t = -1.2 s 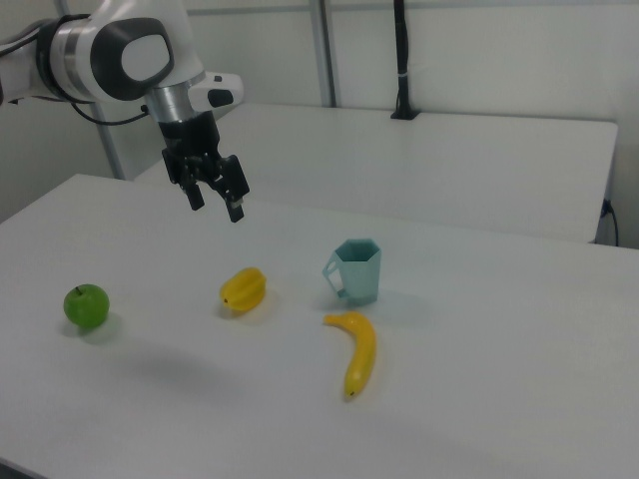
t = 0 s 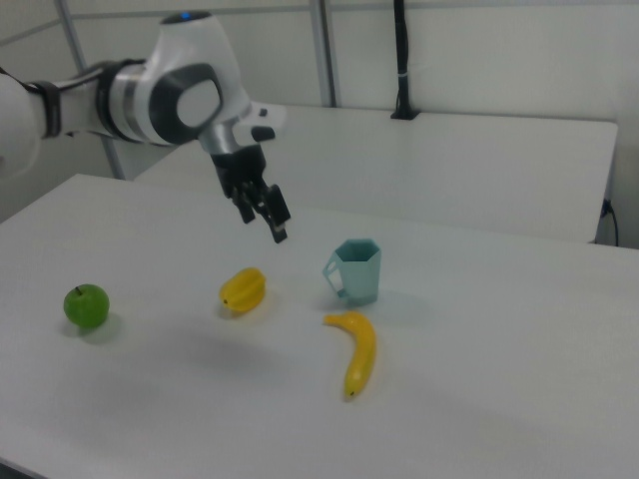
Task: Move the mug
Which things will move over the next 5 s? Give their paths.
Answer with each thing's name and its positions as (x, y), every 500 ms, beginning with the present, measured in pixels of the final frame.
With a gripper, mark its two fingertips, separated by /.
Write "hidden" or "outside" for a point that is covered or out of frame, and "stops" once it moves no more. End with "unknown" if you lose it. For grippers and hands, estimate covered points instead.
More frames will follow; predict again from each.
light blue mug: (354, 271) (354, 271) (356, 271) (360, 271) (351, 272) (281, 277) (232, 287) (187, 297) (168, 306) (163, 314) (161, 317)
gripper: (279, 239)/(249, 222) (324, 281)/(306, 257) (344, 299)/(334, 283) (344, 297)/(340, 290) (337, 294)/(333, 288) (257, 296)/(252, 291) (204, 319)/(199, 315) (158, 320)/(151, 318) (149, 326)/(139, 325) (154, 323)/(123, 323) (163, 259)/(129, 254)

